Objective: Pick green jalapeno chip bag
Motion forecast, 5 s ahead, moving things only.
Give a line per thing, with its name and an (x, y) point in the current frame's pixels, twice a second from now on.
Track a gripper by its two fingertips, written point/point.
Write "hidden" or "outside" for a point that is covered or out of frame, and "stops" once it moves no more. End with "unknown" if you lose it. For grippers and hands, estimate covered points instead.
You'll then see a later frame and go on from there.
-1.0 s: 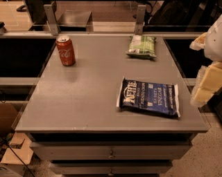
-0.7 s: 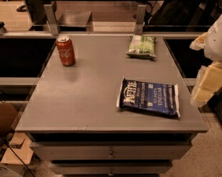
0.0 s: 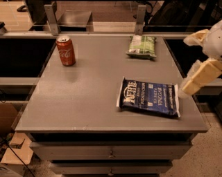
robot gripper: (181, 95)/(185, 41) (178, 93)/(181, 39) (168, 85)/(176, 36) (155, 73)/(170, 32) (150, 66)/(170, 32) (148, 62)/(170, 35) (145, 62)/(166, 37) (142, 61)/(162, 39) (137, 59)/(156, 40) (135, 57)/(152, 41) (135, 56)/(148, 41)

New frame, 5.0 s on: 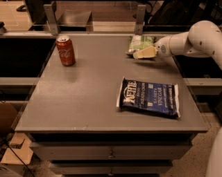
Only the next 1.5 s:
green jalapeno chip bag: (141, 47) (138, 46) (135, 45) (132, 41)
robot gripper: (135, 56)/(148, 41) (136, 50)/(145, 41) (137, 45)/(142, 41) (135, 40)/(139, 36)

